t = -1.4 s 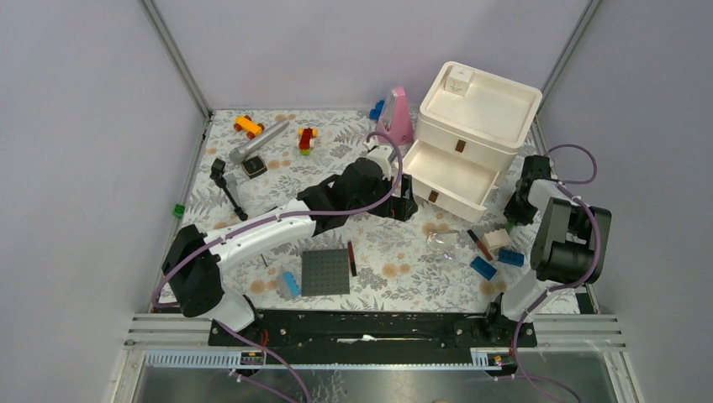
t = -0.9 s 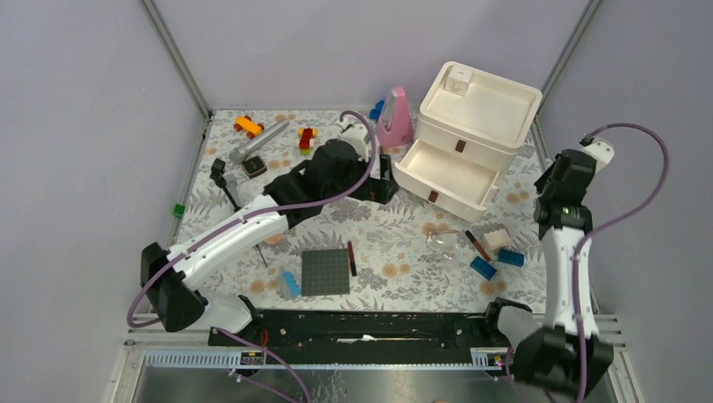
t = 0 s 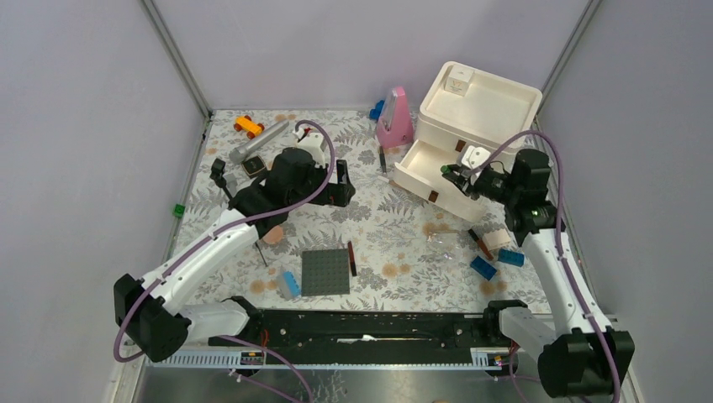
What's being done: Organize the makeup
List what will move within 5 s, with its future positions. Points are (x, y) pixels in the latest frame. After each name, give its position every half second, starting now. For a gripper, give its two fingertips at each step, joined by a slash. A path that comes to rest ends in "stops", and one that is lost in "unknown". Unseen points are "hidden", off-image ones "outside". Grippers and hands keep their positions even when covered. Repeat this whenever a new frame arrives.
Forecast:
robot's left gripper: (322, 185)/(354, 189) (312, 189)/(344, 195) (309, 188)/(341, 193) (304, 188)/(335, 192) stops
robot's right gripper: (443, 173)/(446, 167) (443, 174)/(445, 169) (444, 177)/(449, 168) (455, 152)/(469, 143) (491, 198)/(508, 209) (479, 237)/(497, 253) (481, 235)/(499, 250) (475, 238)/(493, 253) (478, 235)/(490, 244) (476, 233)/(492, 246) (478, 235)/(479, 236)

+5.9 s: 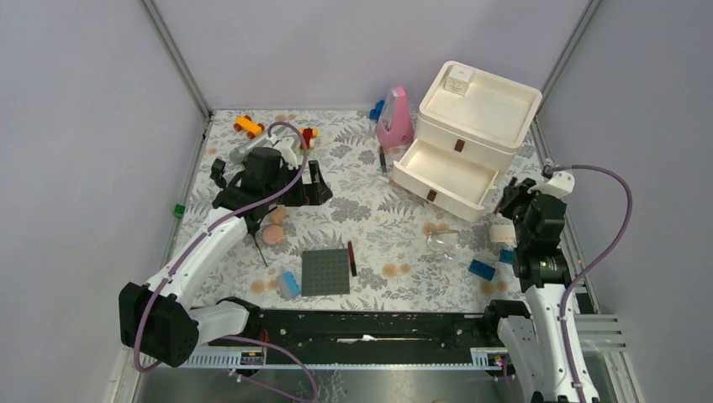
brown lip gloss with black cap: (501, 201) (463, 168) (448, 161) (448, 173) (448, 180) hidden hidden hidden hidden hidden hidden
robot's left gripper: (303, 194)/(331, 193) (305, 193)/(333, 192) (306, 193)/(333, 193) (304, 193)/(332, 192) (304, 194)/(332, 192) (311, 197)/(339, 194) (368, 231)/(395, 237) (393, 235)/(419, 243) (406, 230)/(431, 238) (411, 228)/(435, 236) (419, 233)/(435, 237)
robot's right gripper: (507, 187)/(509, 188) (444, 160)/(445, 158) (440, 165)/(441, 162) (441, 172)/(443, 168) (444, 162)/(453, 152) (457, 157)/(475, 156) (458, 212)/(475, 216) (454, 244)/(464, 253) (461, 238)/(469, 248) (456, 236)/(464, 245) (444, 238)/(448, 242)

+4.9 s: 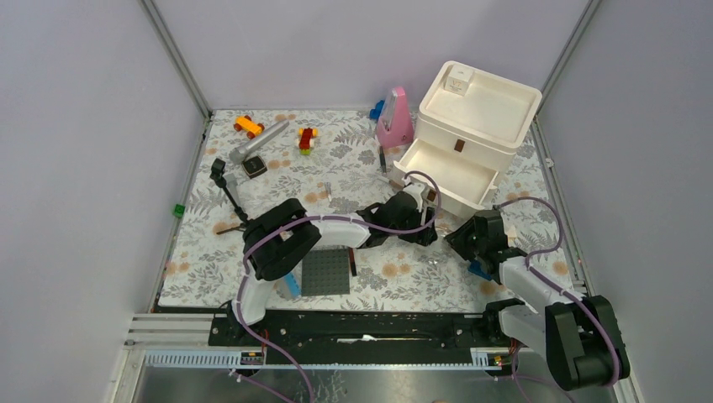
eyelash curler in clear bag: (436, 244) (436, 244) (437, 245) (435, 245) (432, 244) (427, 243) (424, 242) (423, 242) (420, 242) (414, 241) (414, 223)
robot's left gripper: (418, 231)/(436, 237) (423, 237)/(426, 238) (419, 239)/(419, 239) (402, 232)/(405, 234) (377, 220)/(400, 229) (356, 211)/(386, 219) (378, 227)/(405, 238) (398, 239)/(423, 251) (409, 242)/(426, 249) (417, 249)/(418, 249) (403, 235)/(403, 235)
robot's right gripper: (446, 237)/(450, 242) (448, 235)/(453, 239) (459, 235)/(465, 241) (458, 239)/(465, 245) (451, 241)/(459, 248) (437, 236)/(445, 242) (434, 239)/(440, 243) (440, 247)/(443, 249) (432, 246)/(433, 247) (434, 247)/(435, 248) (472, 227)/(474, 230)

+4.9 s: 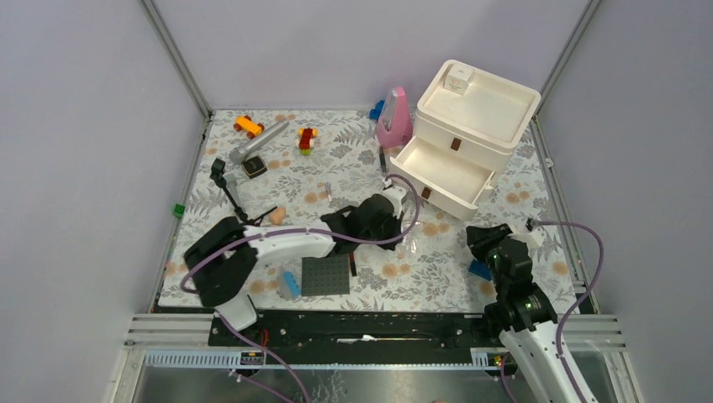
eyelash curler in clear bag: (405, 235) (450, 175) (456, 178) (462, 177) stops
dark red lip gloss with black cap: (352, 258) (352, 258) (352, 258) (352, 258) (352, 258) (352, 258) (354, 258) (356, 258) (364, 256) (368, 248) (371, 240)
robot's left gripper: (402, 238)/(402, 239) (439, 181)/(440, 182) (435, 173)/(442, 177) (411, 165)/(436, 178) (348, 220)/(374, 224) (340, 236)/(366, 239) (339, 239)/(363, 242) (349, 248)/(363, 250) (366, 248)/(369, 249) (377, 240)/(380, 241) (379, 234)/(382, 235)
robot's right gripper: (468, 227)/(471, 230) (484, 229)/(488, 233) stops

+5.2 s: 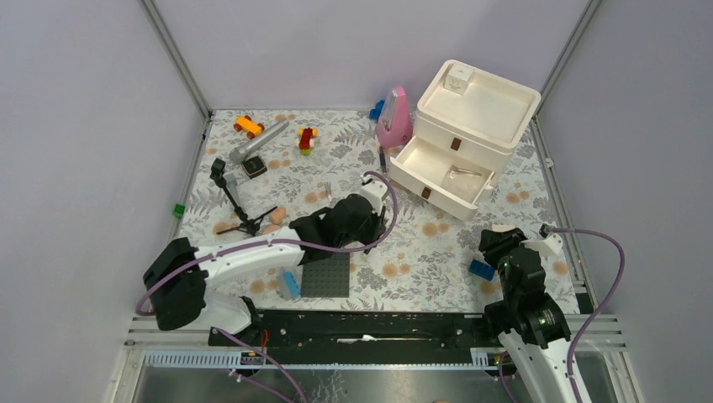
dark red lip gloss with black cap: (373, 236) (379, 220) (406, 178) (428, 169) (439, 175) (443, 178) stops
dark grey makeup pen: (382, 159) (382, 159) hidden hidden hidden hidden (382, 159) (382, 159) (382, 159) (379, 159) (358, 163)
robot's left gripper: (381, 227)/(385, 229) (381, 219)/(384, 221) (407, 162)/(411, 161) (425, 155)/(428, 153) (426, 163)/(437, 153) (373, 137)/(388, 126) (356, 155)/(373, 150) (363, 156)/(385, 151) (369, 157)/(391, 154) (372, 160)/(381, 160) (357, 163)/(360, 162)
robot's right gripper: (484, 230)/(490, 236) (484, 231)/(490, 237) (484, 231)/(491, 237) (499, 228)/(505, 235) stops

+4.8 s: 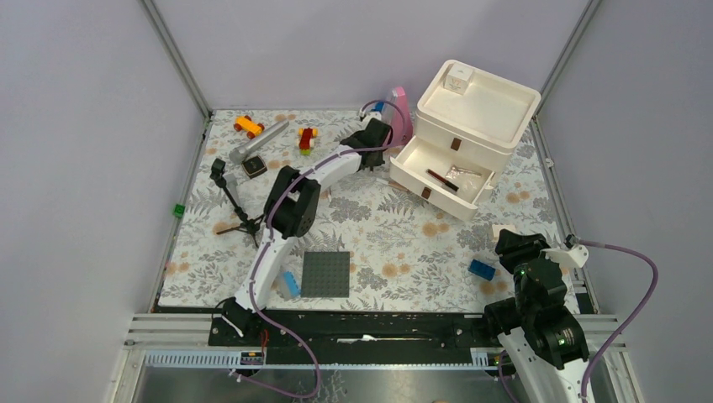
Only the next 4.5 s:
dark grey makeup pen: (373, 159) (367, 160) (416, 150) (433, 166) (454, 177) stops
robot's left gripper: (370, 160)/(373, 160) (342, 158)/(346, 157) (419, 152)/(422, 150) (432, 162)/(435, 160) (437, 165)/(446, 155) (382, 148)/(402, 138) (316, 186)/(335, 178) (316, 195)/(331, 190) (328, 190)/(329, 190) (353, 166)/(354, 165)

